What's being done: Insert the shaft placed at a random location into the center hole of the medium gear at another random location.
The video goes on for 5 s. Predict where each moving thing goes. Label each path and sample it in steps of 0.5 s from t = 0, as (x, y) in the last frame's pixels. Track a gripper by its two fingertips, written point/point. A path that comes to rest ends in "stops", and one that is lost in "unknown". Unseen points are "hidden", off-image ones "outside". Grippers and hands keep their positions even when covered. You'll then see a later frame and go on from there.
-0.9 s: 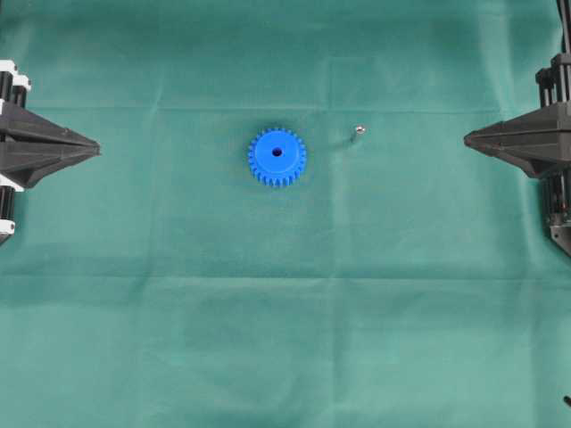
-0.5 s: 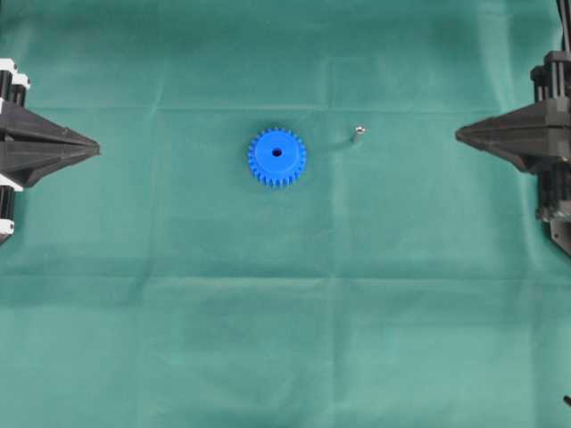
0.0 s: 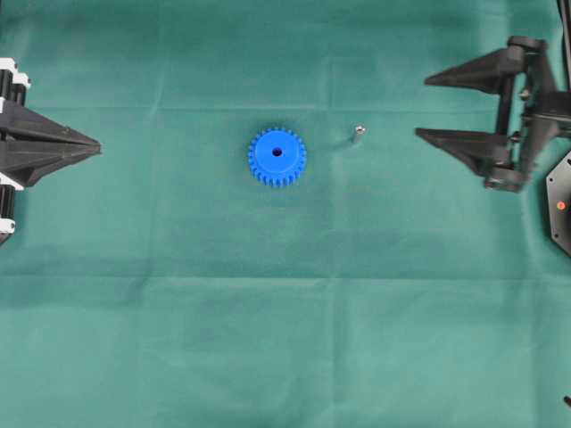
small metal shaft: (358, 135) (358, 135) (358, 135) (358, 134) (358, 130) (357, 124) (357, 124) (346, 127) (302, 139) (289, 142) (275, 146)
robot's right gripper: (407, 136)/(417, 72) (367, 137)/(380, 86) (351, 144)/(365, 97) (349, 145)/(362, 102) (353, 131)/(355, 123) (352, 126)/(354, 118) (352, 122)/(354, 114) (343, 126)/(345, 117) (289, 139)/(290, 131) (267, 141)/(269, 133) (268, 144)/(269, 136)

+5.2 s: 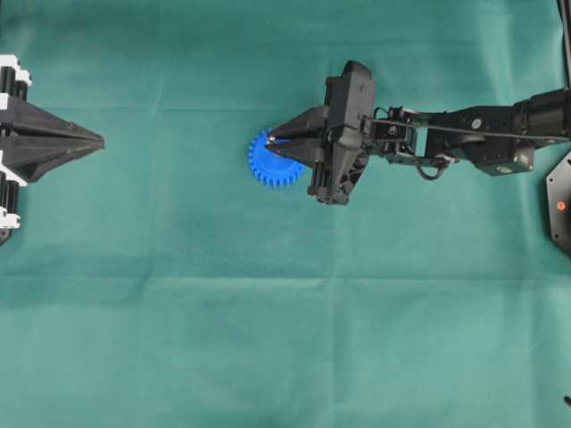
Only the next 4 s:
robot's right gripper: (264, 145)/(265, 137) (265, 144)/(267, 136) (265, 137)/(267, 129) (265, 144)/(267, 136) (267, 148)/(269, 140) (268, 150)/(270, 143) (268, 155)/(272, 139) (265, 162)/(274, 115) (273, 158)/(282, 110)

